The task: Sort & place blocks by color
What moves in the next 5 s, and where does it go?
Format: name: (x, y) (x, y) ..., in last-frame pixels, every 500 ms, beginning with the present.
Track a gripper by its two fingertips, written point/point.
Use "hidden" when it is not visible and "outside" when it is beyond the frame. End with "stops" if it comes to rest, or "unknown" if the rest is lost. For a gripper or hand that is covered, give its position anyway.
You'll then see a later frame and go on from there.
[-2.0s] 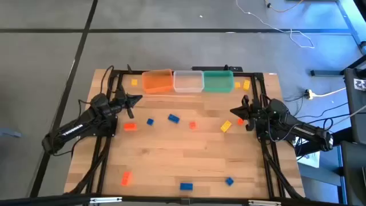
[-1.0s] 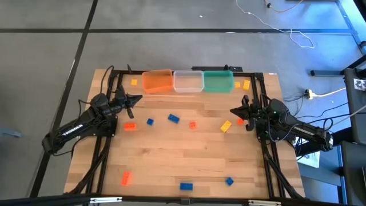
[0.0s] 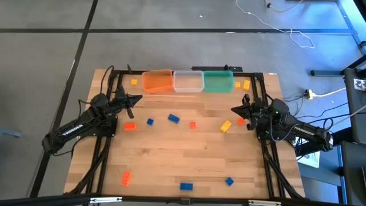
robot's right gripper: (231, 109)/(231, 109) (235, 101)/(235, 101) (231, 107)/(231, 107) (227, 111)/(227, 109) (227, 120)/(225, 116) (225, 121)/(224, 118) (225, 119)/(224, 114) (229, 127)/(225, 121) (230, 131)/(225, 125) (231, 130)/(226, 125) (227, 128)/(222, 123)

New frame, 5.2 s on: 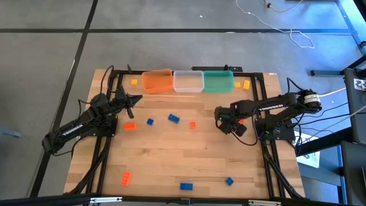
robot's left gripper: (143, 96)/(143, 96) (143, 96)/(143, 96) (143, 96)/(143, 96) (143, 96)/(143, 96) (140, 101)/(140, 101) (140, 101)/(140, 101) (148, 99)/(148, 99) (150, 93)/(150, 93) stops
robot's right gripper: (228, 127)/(222, 122) (227, 128)/(221, 123) (226, 129)/(220, 124) (224, 127)/(220, 123) (212, 120)/(210, 115) (208, 97)/(209, 93) (215, 81)/(219, 79) (219, 85)/(222, 82) (217, 85)/(221, 81) (216, 85)/(220, 81) (212, 79)/(215, 73)

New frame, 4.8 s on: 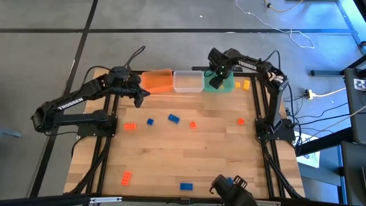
robot's left gripper: (150, 93)/(150, 93) (151, 96)/(151, 96) (148, 111)/(148, 111) (145, 115)/(145, 115) (144, 114)/(144, 114) (143, 113)/(145, 115) (145, 110)/(149, 115) (152, 115)/(153, 123) (152, 119)/(150, 126) stops
robot's right gripper: (218, 83)/(222, 79) (208, 89)/(209, 82) (209, 116)/(206, 109) (205, 117)/(202, 110) (204, 117)/(201, 110) (204, 117)/(201, 110) (204, 117)/(201, 110) (203, 117)/(200, 109) stops

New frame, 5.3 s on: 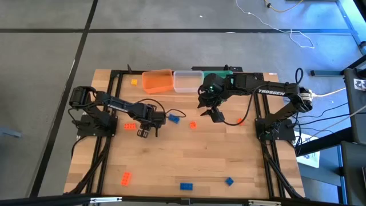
small blue block: hidden hidden (167, 94) (178, 73) (186, 77) hidden hidden (181, 83) stops
robot's left gripper: (151, 121)/(150, 125) (156, 115)/(157, 119) (164, 87)/(166, 92) (180, 69)/(182, 73) (185, 78)/(187, 81) (182, 78)/(185, 82) (182, 77)/(185, 82) (174, 80)/(176, 86) (165, 89)/(165, 96) (153, 93)/(153, 101) (145, 88)/(146, 96)
robot's right gripper: (201, 116)/(198, 108) (200, 114)/(198, 107) (198, 99)/(200, 92) (205, 82)/(209, 76) (209, 77)/(212, 70) (209, 76)/(213, 69) (207, 74)/(211, 67) (203, 86)/(204, 78) (204, 107)/(202, 99) (198, 123)/(196, 116) (194, 127)/(192, 121)

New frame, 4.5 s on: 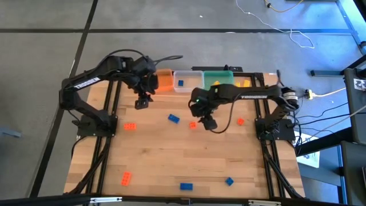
small orange block: (193, 125) (193, 125) (193, 125) (193, 125) (193, 125) (190, 119) (186, 112) (172, 92) (163, 81) (159, 81) hidden
robot's left gripper: (153, 93)/(153, 101) (145, 88)/(146, 96) (145, 88)/(145, 96) (145, 88)/(145, 96) (145, 88)/(145, 96) (145, 88)/(145, 96) (145, 87)/(145, 95) (144, 85)/(145, 93) (143, 82)/(145, 89) stops
robot's right gripper: (198, 123)/(196, 116) (194, 127)/(192, 121) (193, 128)/(191, 122) (192, 128)/(190, 122) (193, 128)/(192, 122) (192, 126)/(191, 122) (183, 112)/(182, 107) (166, 84)/(167, 79) (158, 83)/(159, 78) (156, 84)/(158, 80) (157, 82)/(159, 77)

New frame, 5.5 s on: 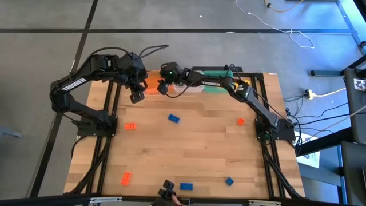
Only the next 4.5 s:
long blue block: (173, 118) (173, 118) (173, 118) (173, 118) (173, 118) (173, 118) (173, 118) (173, 118) (174, 116) (176, 108)
robot's left gripper: (143, 82)/(145, 89) (141, 83)/(143, 90) (136, 94)/(139, 101) (137, 112)/(140, 118) stops
robot's right gripper: (157, 81)/(160, 77) (155, 81)/(157, 77) (170, 93)/(170, 89) (186, 113)/(185, 109) (184, 123)/(183, 117) (176, 119)/(178, 112) (173, 120)/(175, 114) (175, 123)/(176, 117) (176, 122)/(177, 118) (179, 111)/(180, 107)

